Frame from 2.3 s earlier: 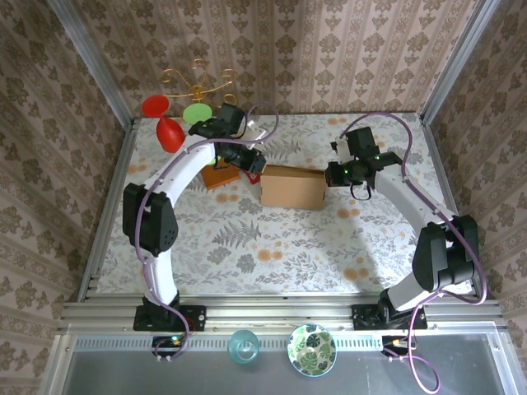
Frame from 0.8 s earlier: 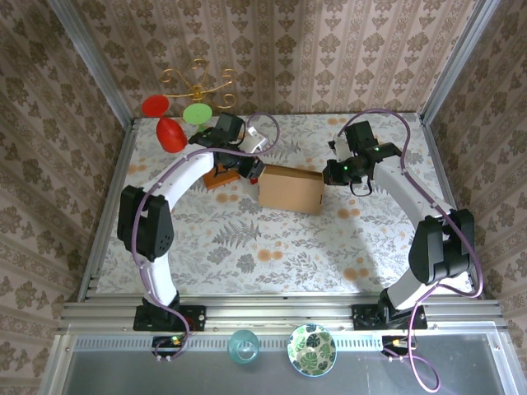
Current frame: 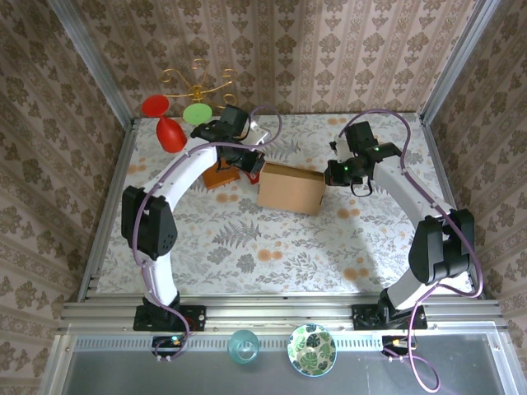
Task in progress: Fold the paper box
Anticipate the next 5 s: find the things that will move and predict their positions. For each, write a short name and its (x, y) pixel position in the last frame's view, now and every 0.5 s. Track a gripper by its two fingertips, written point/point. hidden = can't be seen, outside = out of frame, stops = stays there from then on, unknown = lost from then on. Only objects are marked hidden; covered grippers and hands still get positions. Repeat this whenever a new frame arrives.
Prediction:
brown cardboard box: (291, 188) (293, 189) (296, 193) (299, 194) (302, 195) (303, 195) (302, 195) stops
robot's left gripper: (261, 167)/(262, 167) (263, 168)/(264, 168) (265, 173)/(266, 173) (267, 173)/(267, 173) (268, 175)/(269, 175) (271, 176)/(272, 176) (271, 175)/(272, 175) stops
robot's right gripper: (326, 180)/(327, 180) (328, 180)/(328, 180) (330, 180)/(332, 181) (329, 179)/(334, 179) (329, 180)/(337, 182) (331, 181)/(341, 184) (333, 183)/(341, 185) (331, 184)/(339, 185) stops

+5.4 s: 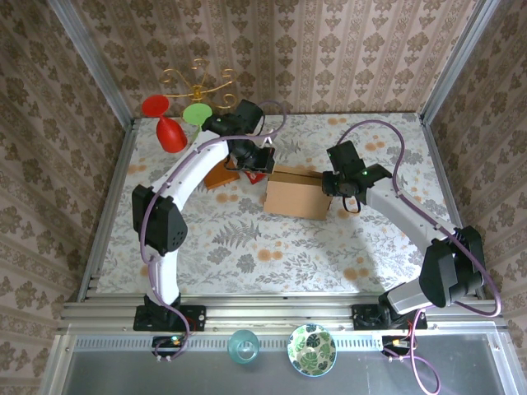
brown cardboard box: (299, 193) (299, 194) (299, 196) (298, 197) (299, 198) (302, 205) (308, 210) (309, 211) stops
robot's left gripper: (271, 172)/(271, 172) (270, 171)/(271, 171) (268, 177)/(269, 177) (267, 180)/(267, 180) (267, 183)/(267, 183) (270, 187)/(271, 187) (271, 191)/(271, 191) (276, 192)/(277, 192) (277, 193)/(277, 193) (278, 197)/(279, 197) (277, 199)/(277, 199)
robot's right gripper: (327, 184)/(336, 184) (326, 184)/(335, 183) (325, 184)/(334, 184) (325, 184)/(333, 184) (325, 186)/(334, 185) (325, 191)/(338, 191) (325, 186)/(338, 191) (332, 199)/(347, 204) (334, 203)/(352, 211) (334, 197)/(340, 218) (342, 193)/(341, 214)

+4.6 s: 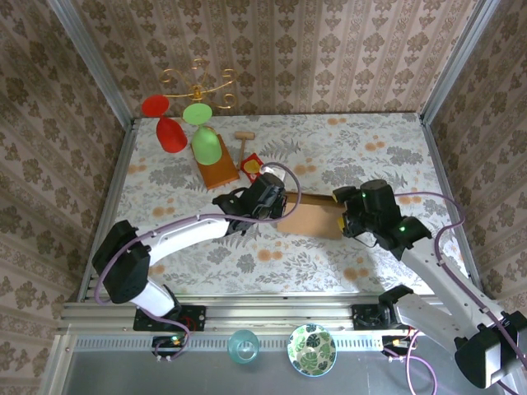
robot's left gripper: (278, 198)/(279, 198) (277, 199)/(278, 199) (267, 203)/(277, 206) (261, 195)/(271, 191) (272, 205)/(280, 201) (276, 206)/(280, 203) (277, 207)/(281, 204) (278, 209)/(282, 206) (274, 218)/(278, 217) (263, 234)/(268, 233) (210, 215)/(236, 206)
robot's right gripper: (335, 196)/(339, 218) (342, 195)/(342, 216) (343, 201)/(342, 215) (342, 201)/(343, 215) (342, 201)/(343, 215) (343, 202)/(344, 219) (352, 197)/(354, 216) (348, 208)/(350, 220) (347, 218)/(351, 227) (350, 244)/(355, 252) (368, 197)/(393, 219)

